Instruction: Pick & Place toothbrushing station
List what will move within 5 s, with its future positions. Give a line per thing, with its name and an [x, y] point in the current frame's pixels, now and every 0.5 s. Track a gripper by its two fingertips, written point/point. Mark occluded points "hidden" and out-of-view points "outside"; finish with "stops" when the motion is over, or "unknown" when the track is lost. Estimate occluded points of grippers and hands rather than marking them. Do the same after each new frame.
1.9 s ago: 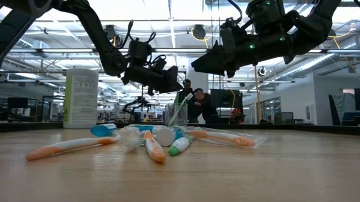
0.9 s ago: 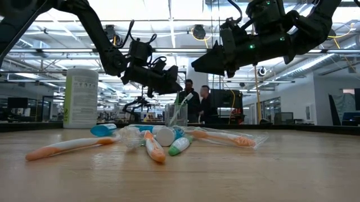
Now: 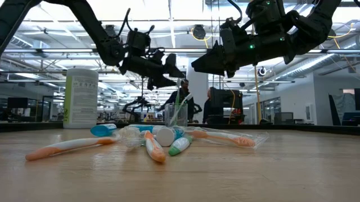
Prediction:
green and white toothbrush: [177, 102] [173, 103] [169, 104] [168, 105] stops
green and white toothbrush: [181, 144] [181, 144] [181, 144] [181, 144] [181, 144] [181, 144] [181, 144] [181, 144] [181, 144] [182, 142] [188, 140]
plastic-wrapped orange toothbrush: [223, 138] [223, 138] [223, 138] [223, 138] [223, 138] [223, 138] [223, 138] [223, 138] [225, 138] [229, 138] [234, 136]
robot's left gripper: [179, 82]/[186, 75] [183, 76]/[190, 67] [189, 72]/[194, 61] [169, 82]/[174, 77] [168, 95]/[177, 96] [163, 87]/[173, 89] [155, 57]/[166, 57] [161, 50]/[169, 46] [165, 40]/[173, 31] [162, 38]/[171, 32] [161, 43]/[170, 40]
robot's right gripper: [193, 65]/[196, 69] [193, 65]/[196, 69] [193, 65]/[196, 69] [193, 65]/[196, 69] [193, 64]/[196, 69] [193, 65]/[196, 69] [193, 66]/[196, 70] [193, 63]/[194, 68] [205, 68]/[203, 76] [194, 127]/[194, 130] [212, 123]/[214, 122]

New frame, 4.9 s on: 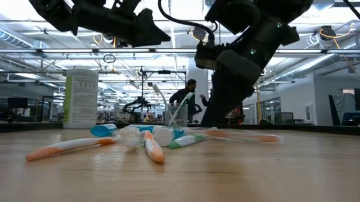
green and white toothbrush: [188, 140] [188, 140] [203, 140] [210, 143] [236, 142] [261, 142] [288, 141] [299, 141] [285, 132] [262, 116] [240, 100]
plastic-wrapped orange toothbrush: [234, 136] [236, 136] [234, 136] [234, 136] [253, 136] [272, 136] [287, 135] [292, 135] [280, 129] [260, 118] [240, 107]
robot's left gripper: [161, 41]/[170, 38] [159, 51]/[168, 48] [158, 55]/[167, 53] [158, 57]/[167, 54] stops
robot's right gripper: [208, 123]/[209, 124] [216, 125]/[217, 122] [209, 129]/[208, 128] [192, 120]/[193, 123] [193, 115]/[191, 124] [236, 131]/[234, 135] [275, 130]/[274, 134] [286, 123]/[286, 126] [292, 151]/[292, 148] [285, 151]/[285, 150] [238, 90]/[238, 91]

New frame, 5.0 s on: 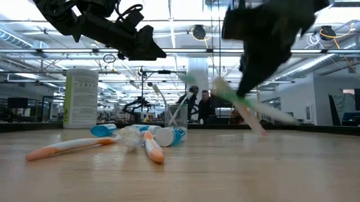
green and white toothbrush: [240, 100] [216, 119] [197, 133] [199, 132] [210, 117] [214, 62] [207, 52] [204, 48] [205, 42] [206, 36] [205, 35]
plastic-wrapped orange toothbrush: [240, 107] [236, 122] [234, 134] [237, 131] [242, 136] stops
robot's left gripper: [158, 58]/[167, 55] [158, 57]/[167, 54] [158, 57]/[167, 54] [158, 57]/[167, 54] [158, 57]/[167, 54] [158, 57]/[167, 54] [180, 40]/[184, 29] [203, 32]/[206, 19] [204, 26]/[207, 13] [202, 22]/[205, 8] [201, 22]/[205, 9]
robot's right gripper: [238, 90]/[238, 91] [214, 48]/[214, 49] [197, 104]/[193, 110] [196, 147]/[193, 147] [203, 121]/[202, 122] [206, 65]/[206, 65] [197, 47]/[197, 48] [195, 48]/[195, 49] [196, 37]/[196, 38] [197, 32]/[197, 32] [197, 32]/[197, 32]

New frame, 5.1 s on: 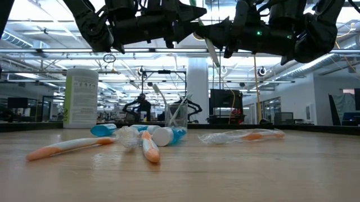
green and white toothbrush: [205, 35] [205, 35] [205, 35] [196, 36] [187, 36] [176, 73] [175, 88] [178, 96] [177, 99] stops
robot's left gripper: [201, 22]/[205, 9] [200, 18]/[202, 9] [201, 15]/[202, 11] [201, 14]/[201, 13] [182, 20]/[183, 19] [172, 60]/[173, 60] [180, 81]/[180, 81] [181, 86]/[182, 86] [181, 90]/[181, 90] stops
robot's right gripper: [197, 32]/[197, 32] [197, 32]/[197, 32] [196, 32]/[197, 33] [196, 35]/[196, 36] [196, 59]/[198, 64] stops

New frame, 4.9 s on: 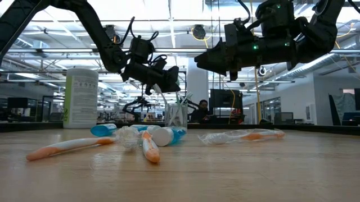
green and white toothbrush: [178, 100] [178, 97] [178, 93] [179, 99] [180, 105] stops
orange and white toothbrush: [150, 148] [150, 148] [150, 148] [150, 148] [150, 148] [150, 148] [150, 148] [150, 148] [150, 148] [145, 145] [140, 143]
crumpled clear plastic wrapper: [128, 138] [128, 138] [128, 138] [128, 138] [128, 138] [128, 138] [128, 138] [128, 138] [128, 138] [114, 138] [101, 138]
small blue mouthwash bottle: [145, 131] [145, 131] [145, 131] [145, 131] [145, 131] [145, 131] [145, 131] [145, 131] [145, 131] [141, 131] [138, 131]
robot's left gripper: [180, 90]/[181, 89] [177, 91]/[182, 88] [171, 75]/[179, 71] [169, 90]/[178, 87] [172, 97]/[181, 94] [171, 77]/[179, 74] [167, 61]/[173, 53] [169, 88]/[178, 76] [158, 123]/[173, 117] [164, 137]/[180, 132] [157, 140]/[172, 137]
robot's right gripper: [196, 61]/[198, 66] [196, 61]/[198, 66] [196, 61]/[198, 66] [196, 61]/[198, 66] [196, 61]/[198, 66] [196, 62]/[199, 67] [198, 55]/[196, 61] [208, 60]/[203, 67] [214, 56]/[207, 63] [213, 61]/[207, 68] [211, 63]/[205, 70]

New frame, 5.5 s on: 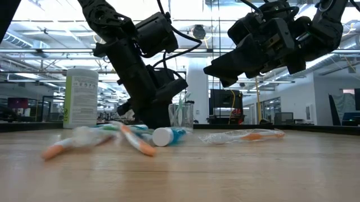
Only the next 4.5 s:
green and white toothbrush: [135, 130] [134, 127] [143, 118] [142, 130] [144, 130] [142, 130] [139, 132] [142, 127] [158, 96] [174, 65]
orange and white toothbrush: [77, 144] [55, 145] [46, 145] stops
orange and white toothbrush: [135, 140] [126, 137] [123, 135] [123, 135] [121, 139] [121, 140] [121, 140] [121, 141] [112, 141] [103, 140]
crumpled clear plastic wrapper: [87, 137] [77, 137] [74, 137] [74, 137] [74, 137] [75, 137] [76, 136] [76, 136] [75, 136] [74, 135]
robot's left gripper: [162, 140]/[165, 140] [168, 137]/[168, 136] [177, 90]/[177, 90] [174, 119]/[174, 119] [175, 135]/[175, 135] [163, 125]/[171, 124] [151, 133]/[157, 135] [146, 148]/[148, 149] [151, 125]/[152, 125] [175, 49]/[175, 49]
robot's right gripper: [211, 64]/[205, 70] [212, 65]/[206, 71] [211, 67]/[205, 73] [211, 68]/[206, 74] [211, 68]/[206, 74] [211, 70]/[206, 76] [210, 71]/[205, 77] [210, 70]/[205, 76] [214, 63]/[209, 69] [227, 65]/[223, 71]

